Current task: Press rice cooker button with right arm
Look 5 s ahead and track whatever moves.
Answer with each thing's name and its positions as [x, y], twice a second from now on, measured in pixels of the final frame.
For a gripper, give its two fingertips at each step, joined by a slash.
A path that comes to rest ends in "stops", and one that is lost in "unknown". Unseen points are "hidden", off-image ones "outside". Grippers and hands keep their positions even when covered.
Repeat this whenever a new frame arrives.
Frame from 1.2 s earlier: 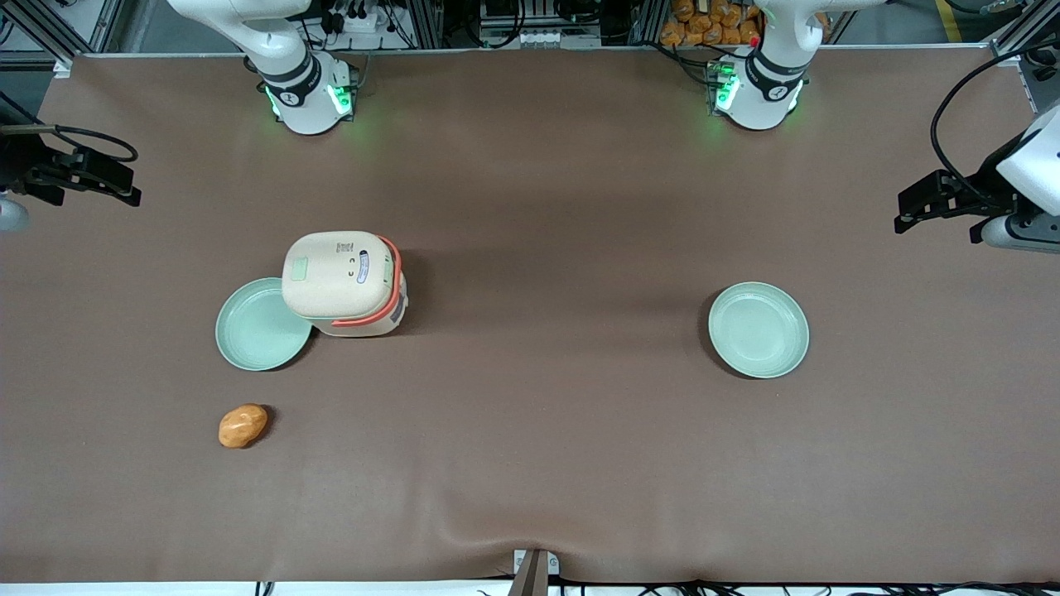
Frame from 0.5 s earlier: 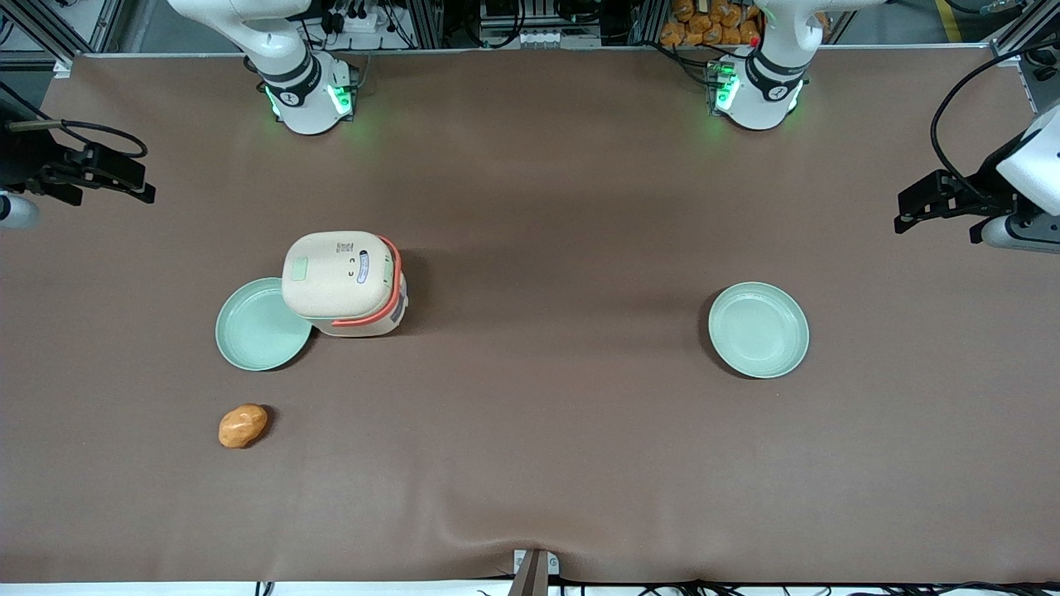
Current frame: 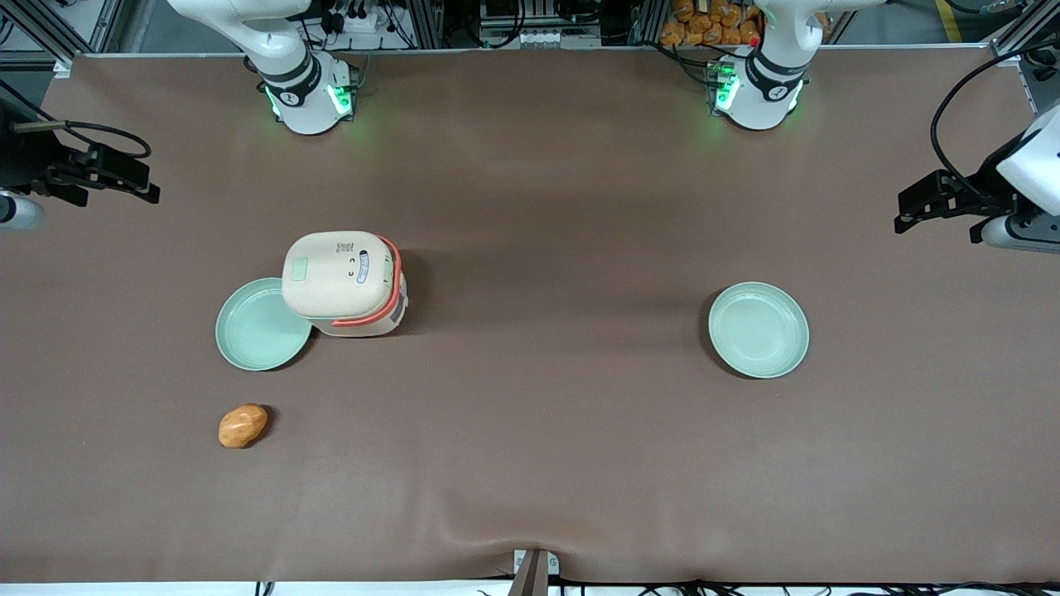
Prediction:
left gripper: [159, 192]/[157, 199] [186, 207]/[186, 214] [222, 226]/[222, 232] [254, 235]/[254, 242] [286, 252]/[286, 259] [302, 262]/[302, 269] stops

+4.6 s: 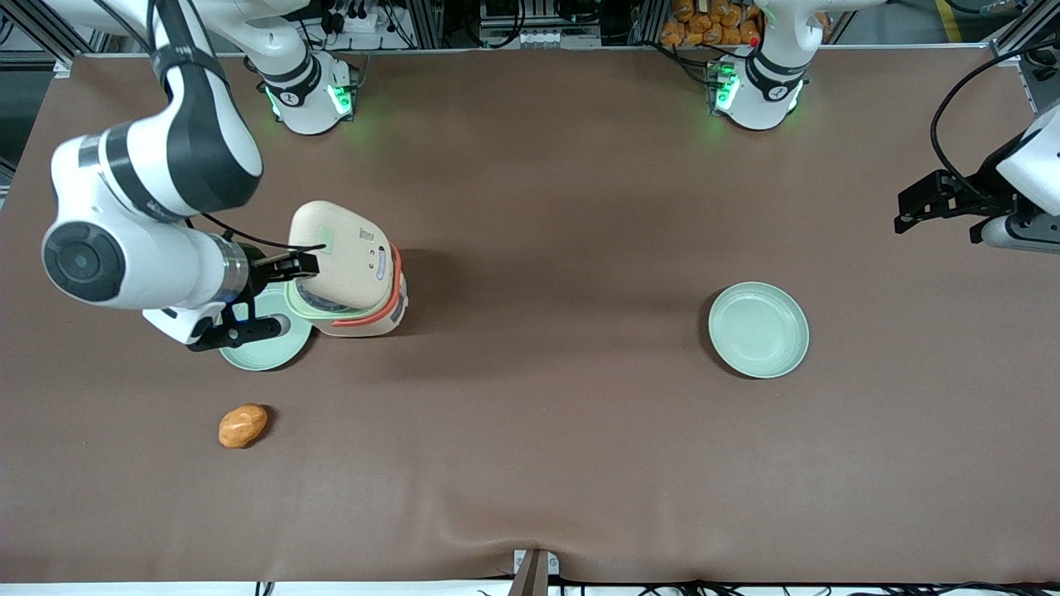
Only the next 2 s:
left gripper: [318, 262]/[318, 270] [296, 255]/[296, 264] [209, 229]/[207, 238] [138, 208]/[136, 215] [119, 206]/[118, 212]

